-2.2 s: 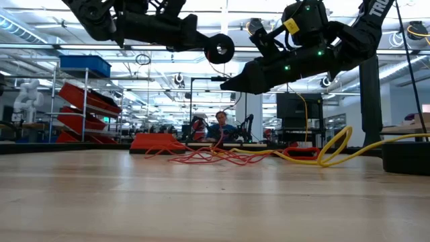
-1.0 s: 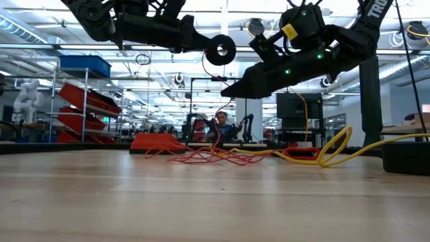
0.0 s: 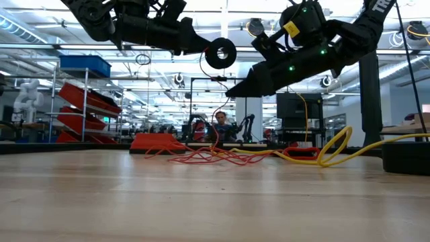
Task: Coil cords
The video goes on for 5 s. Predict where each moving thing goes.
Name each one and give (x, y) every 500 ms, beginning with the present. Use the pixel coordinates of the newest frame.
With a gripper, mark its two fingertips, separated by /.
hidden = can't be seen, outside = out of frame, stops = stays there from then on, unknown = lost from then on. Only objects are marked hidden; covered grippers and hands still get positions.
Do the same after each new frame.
black spool: (220, 53) (221, 53) (222, 53) (215, 75) (212, 82) (211, 84) (212, 81) (213, 80) (209, 86) (205, 93) (204, 96)
robot's left gripper: (215, 47)/(215, 47) (215, 47)/(215, 47) (216, 45)/(216, 45) (213, 66)/(213, 66) (205, 77)/(205, 77) (207, 76)/(207, 76) (210, 72)/(210, 72) (210, 71)/(210, 71) (211, 71)/(211, 71) (204, 83)/(204, 83) (200, 87)/(200, 87)
robot's right gripper: (227, 93)/(229, 93) (228, 95)/(228, 95) (233, 102)/(233, 102) (238, 98)/(238, 98) (236, 86)/(236, 86) (227, 104)/(228, 104) (216, 118)/(218, 120) (206, 119)/(209, 120) (210, 123)/(210, 123) (217, 126)/(217, 126) (220, 90)/(220, 90)

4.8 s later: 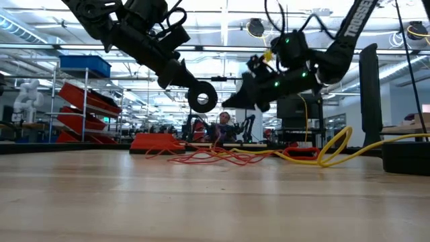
black spool: (202, 97) (207, 95) (212, 94) (219, 90) (230, 72) (234, 64) (231, 56) (226, 49) (222, 52) (217, 54) (204, 79)
robot's left gripper: (201, 87)/(201, 87) (200, 83)/(200, 83) (200, 86)/(200, 86) (215, 81)/(215, 81) (223, 64)/(223, 64) (229, 57)/(229, 57) (224, 49)/(224, 49) (222, 42)/(222, 42) (221, 43)/(221, 43) (213, 47)/(213, 47) (204, 70)/(204, 70)
robot's right gripper: (223, 106)/(223, 106) (221, 90)/(221, 90) (218, 84)/(218, 84) (216, 73)/(216, 73) (221, 70)/(221, 70) (228, 82)/(228, 82) (227, 89)/(228, 89) (223, 94)/(224, 93) (221, 111)/(222, 111) (226, 112)/(227, 112) (227, 113)/(227, 113)

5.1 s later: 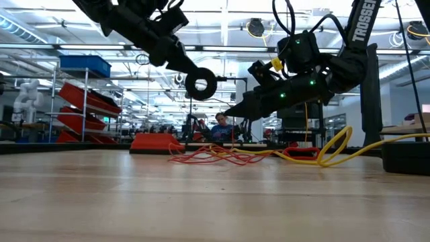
black spool: (201, 84) (212, 93) (224, 103) (230, 78) (238, 65) (229, 62) (222, 64) (219, 70) (217, 74) (215, 80) (208, 91)
robot's left gripper: (201, 74)/(201, 74) (196, 88)/(196, 88) (221, 93)/(221, 93) (226, 69)/(226, 69) (231, 59)/(231, 59) (229, 50)/(229, 50) (216, 60)/(216, 60) (215, 62)/(215, 62) (214, 66)/(214, 66) (212, 72)/(212, 72) (206, 85)/(206, 85)
robot's right gripper: (227, 113)/(227, 113) (227, 94)/(227, 94) (221, 84)/(221, 84) (222, 83)/(222, 83) (224, 84)/(224, 84) (227, 99)/(227, 99) (222, 101)/(223, 101) (227, 116)/(228, 116) (232, 125)/(232, 124) (233, 127)/(233, 127) (234, 129)/(234, 129)

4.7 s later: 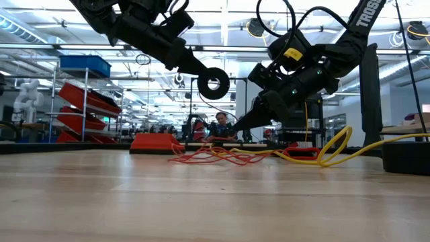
black spool: (214, 83) (204, 96) (205, 101) (215, 101) (230, 97) (235, 83) (237, 68) (236, 59) (234, 54) (234, 54) (226, 57)
robot's left gripper: (211, 75)/(211, 75) (202, 90)/(202, 90) (198, 98)/(198, 98) (212, 97)/(212, 97) (226, 88)/(226, 88) (230, 72)/(230, 72) (232, 62)/(232, 62) (230, 53)/(230, 53) (228, 48)/(228, 48) (228, 48)/(228, 48) (223, 50)/(223, 50)
robot's right gripper: (234, 128)/(234, 128) (235, 129)/(235, 129) (229, 119)/(229, 119) (222, 103)/(222, 103) (220, 84)/(220, 84) (224, 86)/(224, 86) (223, 84)/(224, 84) (225, 89)/(226, 88) (222, 89)/(223, 89) (223, 93)/(224, 93) (232, 107)/(232, 107)

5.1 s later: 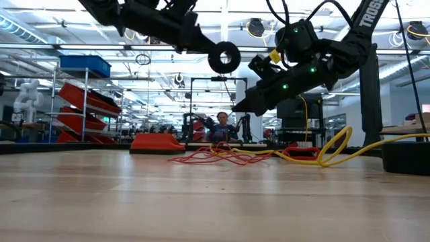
black spool: (224, 57) (204, 91) (213, 100) (217, 95) (221, 92) (226, 90) (227, 81) (226, 67) (224, 53) (217, 44) (219, 41)
robot's left gripper: (220, 50)/(220, 50) (203, 81)/(203, 81) (213, 89)/(213, 89) (216, 85)/(216, 85) (218, 81)/(218, 81) (225, 75)/(225, 75) (224, 73)/(224, 73) (225, 70)/(225, 70) (217, 46)/(217, 46) (210, 39)/(210, 39) (213, 36)/(213, 36)
robot's right gripper: (234, 109)/(234, 109) (234, 110)/(234, 110) (227, 101)/(227, 101) (224, 96)/(224, 96) (216, 83)/(216, 83) (214, 81)/(214, 81) (219, 84)/(219, 84) (221, 81)/(225, 79) (219, 81)/(223, 79) (210, 79)/(212, 79) (212, 94)/(214, 94)

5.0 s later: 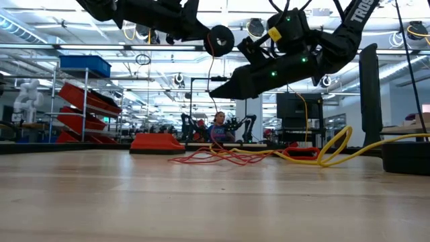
black spool: (219, 41) (222, 34) (224, 30) (225, 36) (208, 68) (201, 90) (206, 97) (215, 101) (227, 81) (233, 70) (235, 68)
robot's left gripper: (213, 36)/(213, 36) (216, 29)/(216, 29) (217, 26)/(217, 26) (219, 30)/(219, 30) (210, 59)/(210, 59) (190, 86)/(190, 86) (192, 102)/(192, 102) (213, 92)/(213, 92) (221, 75)/(221, 75) (229, 64)/(229, 64) (229, 62)/(229, 62)
robot's right gripper: (212, 94)/(214, 94) (211, 93)/(214, 93) (211, 93)/(212, 93) (218, 102)/(218, 102) (221, 108)/(221, 108) (222, 110)/(222, 110) (218, 103)/(218, 103) (212, 87)/(212, 87) (217, 79)/(217, 79) (221, 79)/(221, 79) (233, 92)/(233, 92)

